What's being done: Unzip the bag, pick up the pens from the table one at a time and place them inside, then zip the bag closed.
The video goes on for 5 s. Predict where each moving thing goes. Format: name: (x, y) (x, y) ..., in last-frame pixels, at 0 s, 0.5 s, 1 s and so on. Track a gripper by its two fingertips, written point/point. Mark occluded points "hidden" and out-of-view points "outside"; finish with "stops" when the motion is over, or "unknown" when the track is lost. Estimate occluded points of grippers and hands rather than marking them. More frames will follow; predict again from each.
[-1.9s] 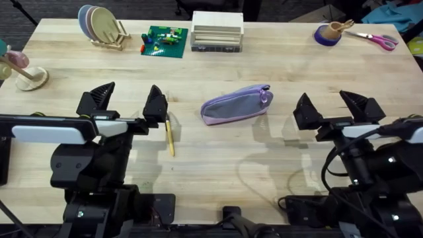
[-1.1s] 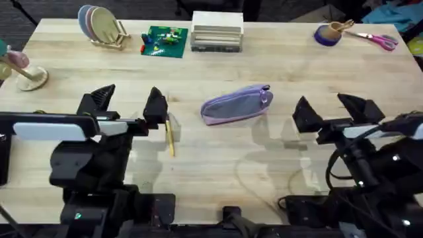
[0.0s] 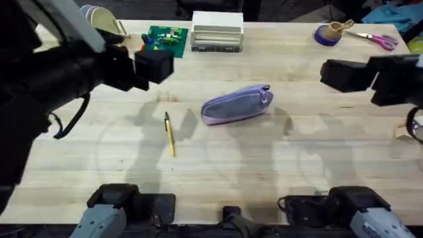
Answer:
robot's left gripper: (128, 38)/(168, 51) (192, 78)/(210, 107) (208, 91)/(221, 113) (216, 103)/(216, 103) stops
robot's right gripper: (326, 62)/(367, 60) (320, 62)/(358, 60) (320, 62)/(358, 60) (315, 76)/(348, 83) (273, 94)/(300, 100) (251, 94)/(276, 97) (250, 92)/(269, 94) (261, 92)/(263, 92) (262, 92)/(262, 92) (232, 95)/(232, 95) (224, 94)/(224, 94)

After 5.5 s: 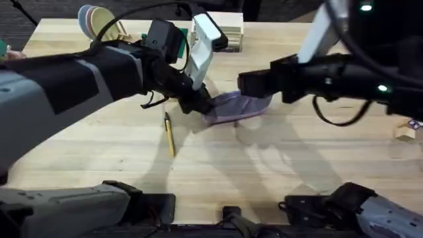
purple mesh pencil case: (237, 105) (237, 105) (237, 105) (237, 105) (237, 105) (237, 105) (237, 105) (237, 105) (237, 108) (235, 117) (234, 119)
robot's right gripper: (240, 78)/(264, 71) (244, 80)/(276, 70) (257, 80)/(290, 84) (258, 79)/(292, 87) (245, 91)/(277, 96) (241, 89)/(270, 97) (251, 93)/(259, 96) (254, 95)/(254, 95) (242, 95)/(242, 95) (216, 108)/(216, 107) (208, 104)/(208, 104)

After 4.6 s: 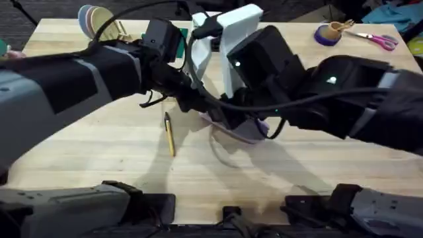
robot's left gripper: (214, 101)/(214, 101) (213, 99)/(213, 100) (209, 89)/(222, 112) (207, 93)/(220, 116) (184, 75)/(203, 101) (173, 63)/(197, 95) (172, 63)/(196, 95) (172, 63)/(196, 95) (172, 63)/(195, 95) (172, 63)/(195, 95) (143, 85)/(177, 97)
robot's right gripper: (213, 107)/(213, 107) (202, 109)/(211, 102) (213, 112)/(241, 84) (227, 106)/(257, 80) (250, 92)/(250, 91) (245, 104)/(245, 104) (237, 105)/(237, 105) (232, 108)/(235, 105) (223, 124)/(239, 100) (232, 107)/(248, 83) (237, 96)/(261, 73)

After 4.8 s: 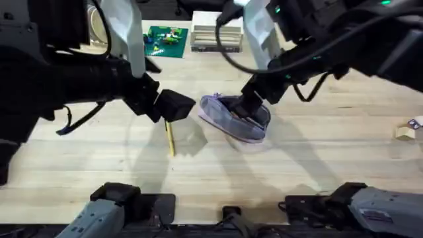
yellow pen with black tip: (170, 134) (170, 134) (170, 134) (170, 134) (170, 134) (171, 135) (183, 122) (202, 100) (221, 79) (250, 83) (260, 103)
robot's left gripper: (161, 71)/(190, 94) (144, 89)/(179, 95) (132, 103)/(167, 96) (142, 118)/(173, 109) (154, 123)/(183, 116) (160, 125)/(184, 119) (173, 121)/(173, 121) (183, 88)/(183, 88) (226, 60)/(226, 60) (264, 74)/(264, 74) (274, 98)/(274, 98)
robot's right gripper: (235, 103)/(255, 79) (240, 83)/(268, 59) (241, 74)/(271, 49) (241, 74)/(271, 49) (241, 74)/(271, 49) (241, 73)/(271, 49) (241, 73)/(271, 49) (245, 70)/(276, 45) (280, 58)/(323, 27) (287, 84)/(327, 54) (295, 87)/(336, 57)

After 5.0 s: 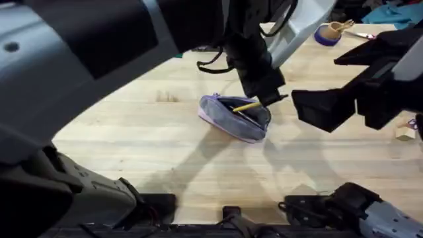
robot's left gripper: (274, 98)/(274, 98) (268, 106)/(268, 106) (256, 120)/(256, 120) (232, 95)/(233, 121) (219, 76)/(221, 109) (174, 60)/(182, 91) (159, 48)/(168, 79) (171, 63)/(176, 87) (180, 71)/(184, 90) stops
robot's right gripper: (295, 87)/(336, 57) (295, 88)/(336, 59) (315, 114)/(356, 83) (318, 110)/(361, 78) (318, 105)/(362, 74) (300, 75)/(345, 50) (240, 55)/(275, 44) (225, 55)/(258, 50) (211, 72)/(240, 72) (203, 84)/(230, 87) (196, 91)/(223, 93)

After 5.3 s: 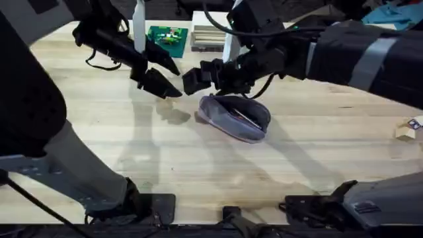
robot's left gripper: (180, 72)/(184, 90) (181, 73)/(184, 90) (181, 73)/(184, 91) (181, 73)/(184, 91) (181, 73)/(184, 91) (181, 72)/(184, 90) (176, 82)/(174, 104) (178, 81)/(168, 108) stops
robot's right gripper: (190, 90)/(216, 91) (196, 93)/(206, 94) (195, 92)/(204, 90) (197, 84)/(211, 75) (186, 106)/(214, 82) (178, 118)/(212, 91) (173, 108)/(215, 103) (184, 96)/(222, 110) (192, 95)/(224, 109) (190, 94)/(220, 108) (209, 96)/(221, 102)

